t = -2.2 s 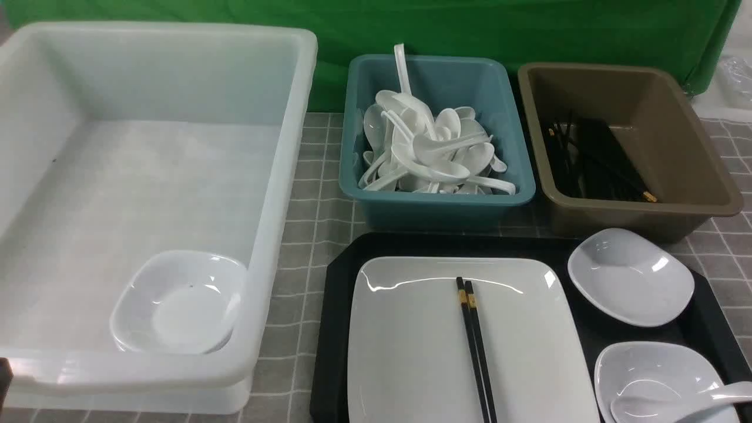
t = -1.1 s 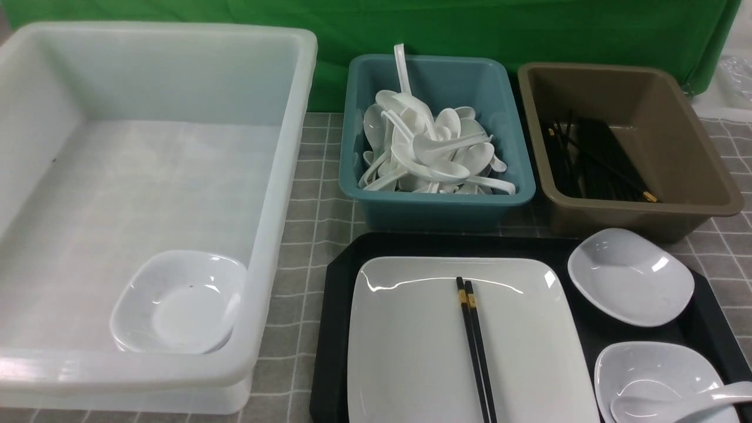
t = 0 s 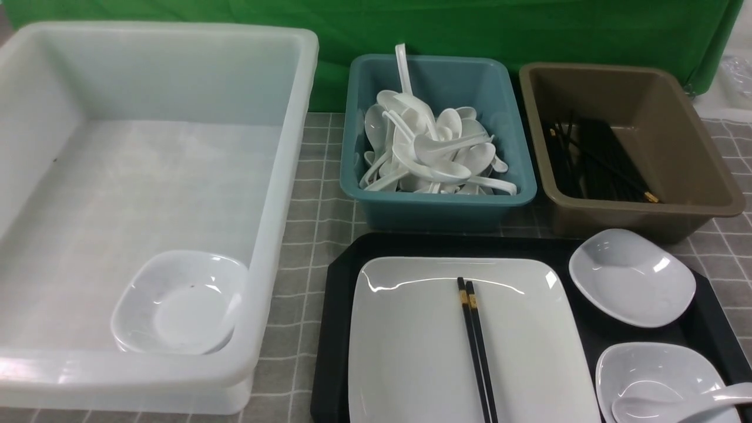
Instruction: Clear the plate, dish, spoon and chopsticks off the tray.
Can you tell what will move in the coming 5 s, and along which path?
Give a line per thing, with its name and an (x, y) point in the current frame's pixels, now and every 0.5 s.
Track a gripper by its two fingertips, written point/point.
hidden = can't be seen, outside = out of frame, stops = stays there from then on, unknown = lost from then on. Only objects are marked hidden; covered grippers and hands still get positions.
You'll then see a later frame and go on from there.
white soup spoon: (681, 403) (681, 403) (681, 403) (681, 403) (681, 403) (681, 401) (679, 393) (674, 329) (522, 151) hidden hidden
robot's left gripper: outside (175, 237)/(175, 237) (307, 292)/(307, 292) (352, 270)/(352, 270) (400, 312)/(400, 312) (409, 284)/(409, 284) (407, 286)/(407, 286) (435, 257)/(435, 257) (347, 120)/(348, 120) (326, 192)/(326, 192) (483, 333)/(485, 334)
robot's right gripper: outside outside (717, 399)/(719, 399) (671, 416)/outside (660, 413)/outside (650, 384)/(693, 398) (638, 363)/(679, 375) (666, 352)/(673, 353) (524, 109)/(529, 110) (459, 82)/(492, 88) (686, 96)/(689, 95)

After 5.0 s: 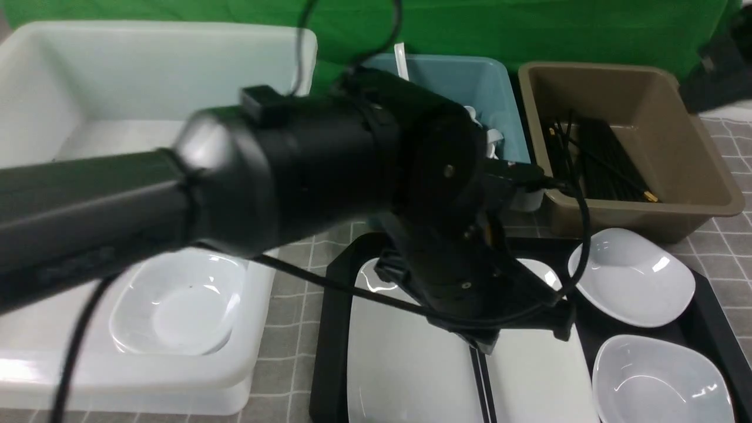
pair of black chopsticks: (477, 355) (477, 355) (464, 358) (451, 362) (484, 318) (580, 143) (602, 75) (587, 103) (598, 149) hidden hidden
robot's left gripper: (483, 333)/(485, 334) (458, 294)/(505, 308) (444, 311)/(491, 318) (463, 316)/(481, 321) (491, 287)/(501, 291) outside outside (596, 54)/(608, 56) (589, 95)/(626, 103) (599, 209)/(600, 209) (617, 336)/(630, 347)
robot's right gripper: (686, 96)/(689, 95) outside outside outside outside outside outside outside outside outside outside

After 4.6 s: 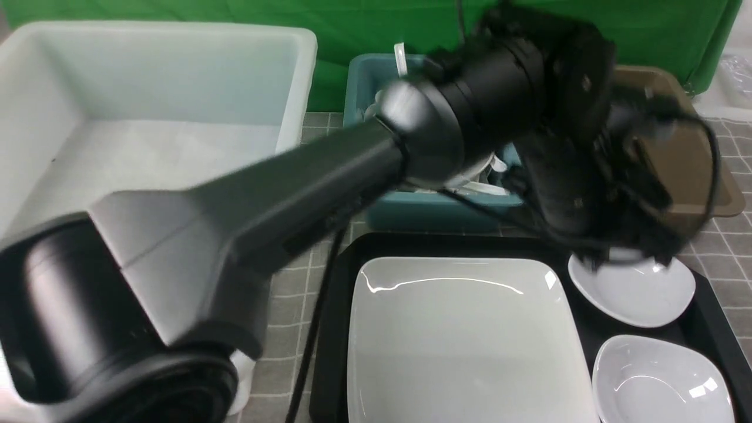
small white dish: (662, 385) (662, 387) (663, 389) (664, 391) (494, 335) (324, 278) (154, 222) (167, 265) (177, 300) (177, 300) hidden
robot's left gripper: (599, 256)/(599, 256) (621, 327)/(644, 348) (607, 348)/(643, 380) (625, 349)/(635, 356) (652, 251)/(656, 253) (398, 66)/(401, 66) (104, 187)/(108, 187) (143, 231)/(152, 234) (78, 130)/(122, 144) (408, 152)/(409, 152) (571, 226)/(586, 239)
robot's right gripper: outside outside outside outside outside (684, 223)/(685, 222) (472, 224)/(473, 222) (389, 218)/(391, 216) (515, 154)/(517, 152) outside outside

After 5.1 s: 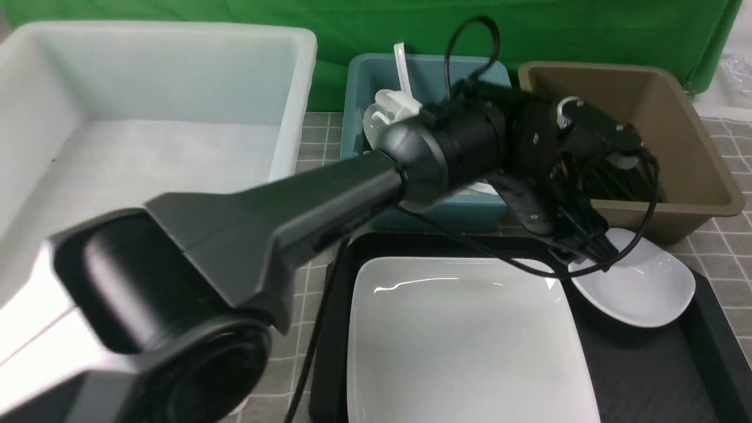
small white dish: (631, 277) (631, 277) (631, 277) (631, 277) (631, 277) (633, 276) (634, 276) (631, 249) (626, 216) (471, 42) (205, 126)
robot's left gripper: (566, 234)/(588, 253) (570, 225)/(601, 250) (572, 237)/(602, 260) (578, 237)/(596, 254) (659, 323)/(660, 325) (649, 299)/(672, 341) (643, 302)/(655, 337) (655, 302)/(657, 308) (674, 248)/(676, 251) outside/(548, 2) (238, 96)/(241, 98)
robot's right gripper: outside outside outside outside outside outside outside outside outside outside (624, 203)/(626, 202)

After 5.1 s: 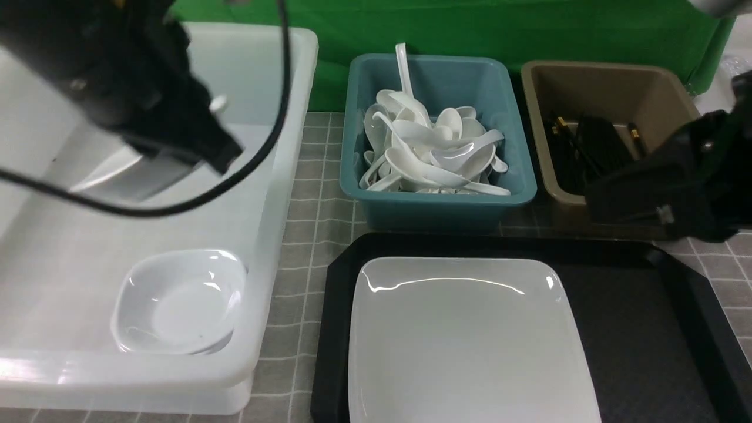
small white dish: (148, 157) (157, 235) (172, 290) (174, 298) stops
robot's left gripper: (191, 149)/(193, 151) (182, 253)/(183, 255) (195, 269)/(214, 288) (158, 220)/(213, 247) (332, 191)/(333, 191) (393, 235)/(404, 240) (373, 238)/(375, 239) (366, 245)/(367, 245) (301, 197)/(302, 198) (190, 124)/(192, 124) (155, 107)/(156, 107)
robot's right gripper: (595, 199)/(597, 197) (438, 185)/(440, 184) (387, 153)/(390, 152) (411, 134)/(414, 133) (654, 100)/(657, 99) (707, 275)/(709, 274) outside (617, 405)/(656, 410) (559, 284)/(598, 289) (534, 290)/(569, 294) (535, 295)/(553, 295)

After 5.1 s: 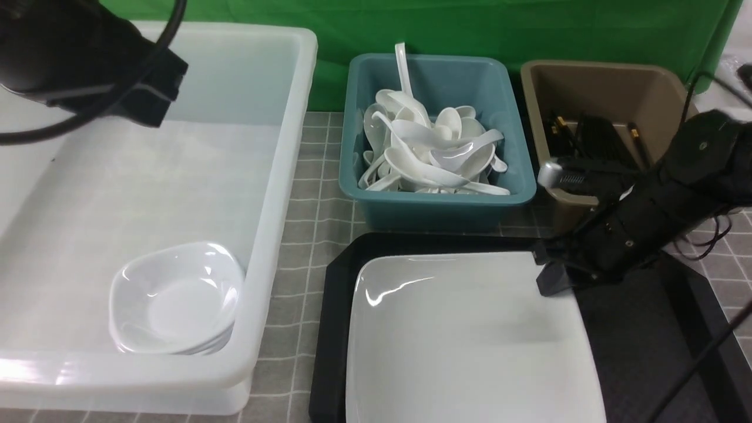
large white square plate: (472, 349) (497, 341) (536, 312) (516, 224) (351, 90) (169, 63) (132, 94) (157, 125) (162, 156) (167, 188) (168, 194)
robot's left gripper: (154, 106)/(155, 107) (153, 107)/(154, 107) (153, 107)/(154, 108) (83, 92)/(84, 92) outside outside outside outside outside outside (65, 27)/(66, 26)
robot's right gripper: (540, 290)/(556, 290) (573, 247)/(577, 247) (617, 210)/(622, 209) (645, 108)/(650, 107) outside outside (232, 32)/(237, 32) (243, 56)/(247, 55) (236, 49)/(258, 46) (232, 24)/(239, 21) outside

